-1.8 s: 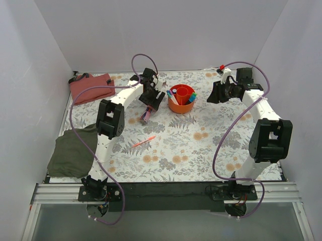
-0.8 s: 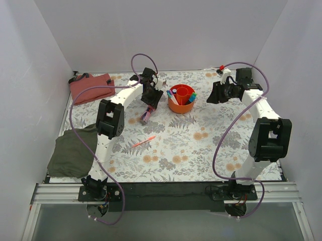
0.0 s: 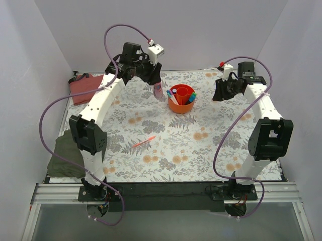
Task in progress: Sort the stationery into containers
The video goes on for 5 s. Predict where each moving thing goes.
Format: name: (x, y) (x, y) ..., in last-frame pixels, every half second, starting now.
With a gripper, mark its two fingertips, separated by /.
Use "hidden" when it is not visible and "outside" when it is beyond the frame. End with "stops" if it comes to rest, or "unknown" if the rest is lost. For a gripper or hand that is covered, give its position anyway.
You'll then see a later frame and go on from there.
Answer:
clear tube with pink cap: (158, 89) (169, 81) (179, 76) (185, 84) (182, 86) (182, 89) (182, 91) stops
robot's left gripper: (155, 76)/(161, 81) (162, 73)/(167, 78) (179, 64)/(184, 70) (184, 71)/(188, 78) (182, 75)/(186, 82) (181, 76)/(185, 83) (181, 80)/(186, 87) (161, 79)/(171, 90) (131, 133)/(136, 140) (134, 137)/(138, 143) (138, 139)/(142, 144)
robot's right gripper: (213, 99)/(217, 97) (214, 99)/(218, 98) (214, 100)/(219, 98) (215, 100)/(219, 98) (215, 100)/(219, 99) (216, 100)/(220, 99) (216, 101)/(220, 100) (213, 108)/(217, 106) (189, 127)/(190, 122) (184, 126)/(184, 122) (181, 129)/(182, 125)

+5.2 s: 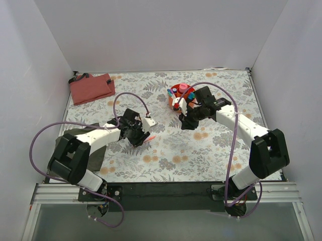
orange pen: (144, 142) (144, 142) (143, 143) (136, 144) (128, 147) (128, 147) (128, 147) (128, 148) (127, 152) (134, 150) (136, 149)
robot's left gripper: (139, 139)/(142, 144) (140, 142)/(142, 145) (139, 145)/(140, 146) (132, 145)/(133, 147) (124, 149)/(125, 151) (123, 149)/(124, 151) (123, 149)/(124, 151) (123, 149)/(124, 151) (123, 154)/(124, 156) (129, 150)/(130, 152) (131, 150)/(132, 151)
robot's right gripper: (181, 128)/(182, 125) (179, 130)/(180, 127) (163, 140)/(162, 137) (156, 141)/(155, 139) (153, 146)/(151, 142) (153, 151)/(148, 144) (150, 149)/(147, 144) (149, 146)/(148, 144) (150, 145)/(150, 145) stops

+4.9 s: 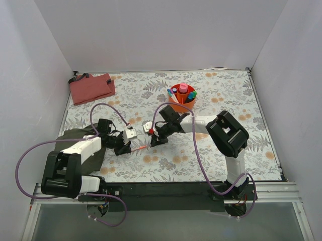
orange pen: (135, 149) (138, 148) (139, 148) (139, 151) (140, 152) (140, 152) (140, 153) (141, 154) (140, 152) (137, 150) (138, 150)
robot's left gripper: (131, 150)/(131, 152) (133, 149)/(133, 150) (135, 148)/(135, 150) (136, 151)/(137, 153) (137, 152)/(138, 153) (138, 152)/(138, 152) (136, 150)/(138, 154) (134, 146)/(139, 155) (142, 146)/(145, 154) (147, 146)/(148, 151) (149, 146)/(150, 149)
robot's right gripper: (151, 146)/(151, 145) (149, 145)/(149, 144) (148, 145)/(148, 145) (149, 148)/(149, 148) (149, 149)/(149, 148) (149, 149)/(148, 148) (150, 151)/(150, 150) (152, 156)/(149, 145) (160, 159)/(158, 148) (173, 147)/(175, 138) (181, 141)/(184, 131)

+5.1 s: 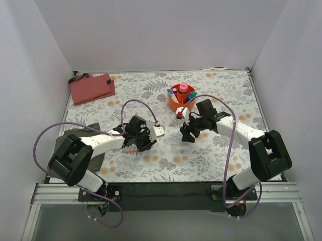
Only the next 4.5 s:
orange pen: (138, 150) (139, 151) (138, 143) (167, 95) (193, 62) (196, 71) (193, 80) (185, 86) stops
robot's left gripper: (149, 146)/(150, 149) (147, 148)/(147, 151) (150, 137)/(150, 139) (177, 89)/(178, 91) (197, 54)/(198, 56) (198, 63)/(199, 64) (196, 71)/(197, 72) (188, 69)/(197, 75) (179, 39)/(192, 48) (126, 62)/(143, 67)
robot's right gripper: (182, 140)/(184, 131) (183, 140)/(186, 130) (201, 114)/(206, 108) (219, 112)/(230, 108) (219, 114)/(229, 110) (218, 116)/(227, 113) (216, 118)/(225, 115) (215, 115)/(225, 113) (215, 111)/(228, 107) (223, 97)/(240, 96)

